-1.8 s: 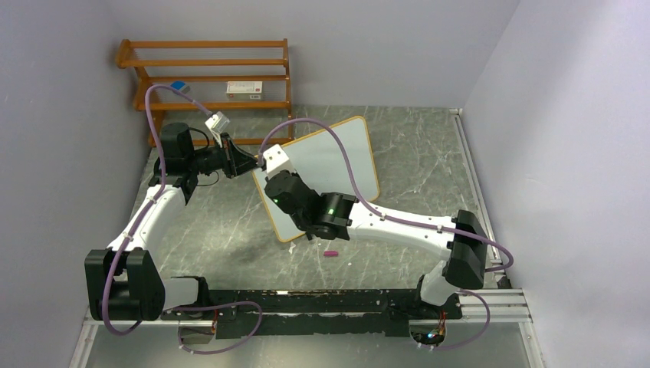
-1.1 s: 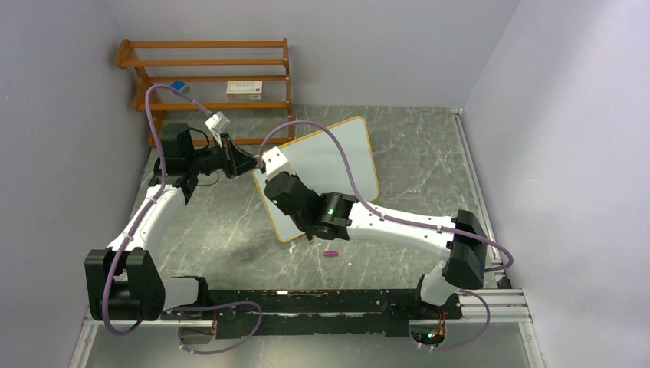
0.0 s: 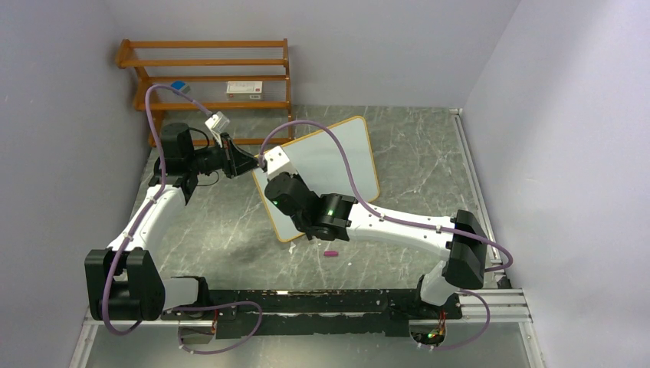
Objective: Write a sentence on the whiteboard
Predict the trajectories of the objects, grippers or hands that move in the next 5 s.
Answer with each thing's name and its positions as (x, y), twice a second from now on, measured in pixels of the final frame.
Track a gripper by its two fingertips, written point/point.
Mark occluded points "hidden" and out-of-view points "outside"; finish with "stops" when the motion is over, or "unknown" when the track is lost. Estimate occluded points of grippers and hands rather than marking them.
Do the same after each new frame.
robot's right gripper: (286, 184)/(288, 183) (284, 184)/(287, 182) (283, 185)/(285, 183) (286, 184)/(289, 182) (292, 181)/(295, 180) (291, 179)/(293, 178) (289, 181)/(292, 179) (294, 184)/(296, 183) (293, 188)/(295, 186) (292, 187)/(295, 185) (297, 177)/(300, 175)

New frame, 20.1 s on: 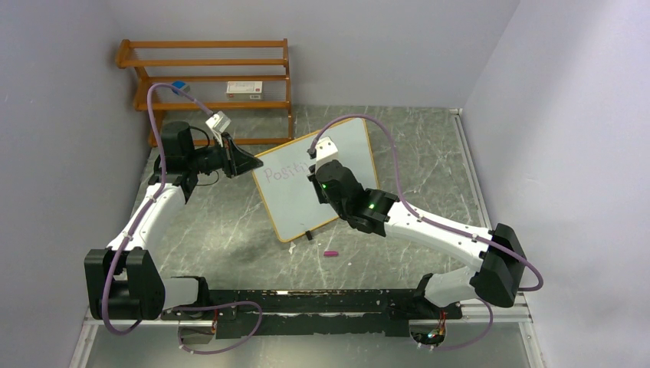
whiteboard marker: (315, 175) (315, 173) (316, 170) (318, 167) (319, 166) (319, 166) (322, 166) (322, 167) (321, 168) (322, 170) (325, 165)

